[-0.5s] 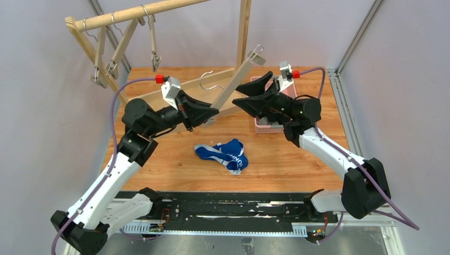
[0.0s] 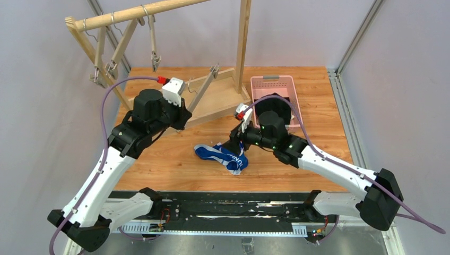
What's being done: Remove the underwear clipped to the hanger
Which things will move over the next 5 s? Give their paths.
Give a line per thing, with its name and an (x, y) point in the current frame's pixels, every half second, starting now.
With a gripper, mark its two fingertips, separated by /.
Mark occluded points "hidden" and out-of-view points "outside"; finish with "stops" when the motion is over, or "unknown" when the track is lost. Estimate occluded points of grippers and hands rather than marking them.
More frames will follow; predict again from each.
blue underwear with white trim: (222, 156) (230, 144) (237, 132) (245, 121) (266, 98) (272, 96) (272, 101) stops
wooden clip hanger: (200, 94) (200, 81) (201, 69) (202, 57) (200, 50) (196, 43) (191, 36) (190, 31) (188, 27) (191, 23) (189, 23)
robot's left gripper: (190, 113)/(191, 114) (189, 106)/(190, 106) (194, 91)/(195, 91) (195, 76)/(196, 76) (194, 69)/(195, 69) (192, 65)/(193, 65) (185, 57)/(186, 57) (187, 52)/(187, 52) (185, 44)/(186, 44) (191, 33)/(192, 33) (189, 38)/(195, 38)
robot's right gripper: (222, 144)/(231, 131) (229, 166)/(236, 156) (236, 162)/(236, 161) (256, 103)/(257, 102) (284, 71)/(285, 70) (280, 85)/(281, 85) (273, 102)/(287, 100) (274, 108)/(289, 105) (272, 107)/(288, 104) (267, 110)/(283, 106) (265, 112)/(280, 108)

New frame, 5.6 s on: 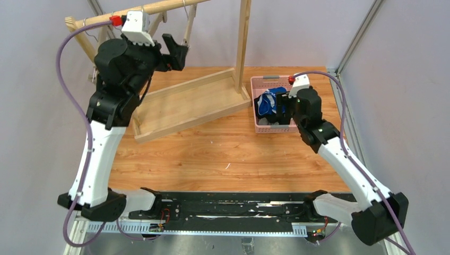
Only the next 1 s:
robot's left gripper: (160, 44)/(186, 46) (139, 89)/(165, 95) (130, 118)/(156, 121)
robot's right gripper: (278, 102)/(297, 99) (297, 104)/(320, 102) (316, 116)/(340, 118)

